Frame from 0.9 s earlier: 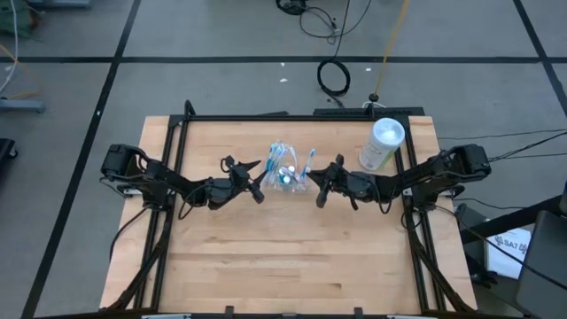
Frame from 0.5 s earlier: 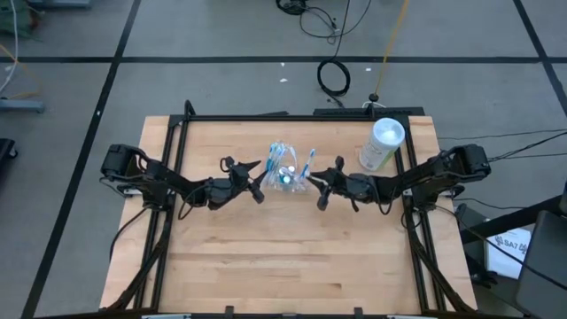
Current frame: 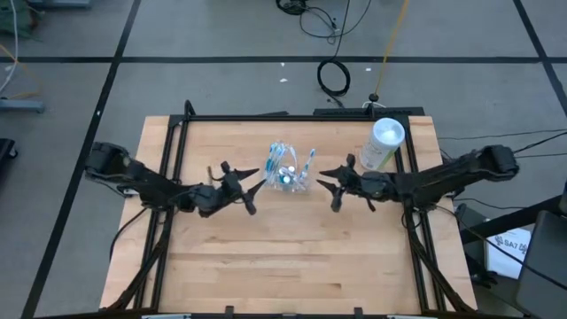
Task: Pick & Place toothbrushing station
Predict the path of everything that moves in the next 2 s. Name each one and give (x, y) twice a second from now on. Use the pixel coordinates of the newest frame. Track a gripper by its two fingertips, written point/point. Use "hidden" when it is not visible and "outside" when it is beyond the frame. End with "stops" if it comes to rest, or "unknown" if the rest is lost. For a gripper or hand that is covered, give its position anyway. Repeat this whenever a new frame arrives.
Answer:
robot's left gripper: (260, 169)/(267, 179) (238, 177)/(238, 178) (218, 192)/(218, 192) (212, 194)/(212, 194) (217, 208)/(217, 209)
robot's right gripper: (315, 180)/(318, 173) (345, 186)/(345, 178) (357, 204)/(355, 197) (362, 210)/(359, 203) (360, 205)/(358, 198)

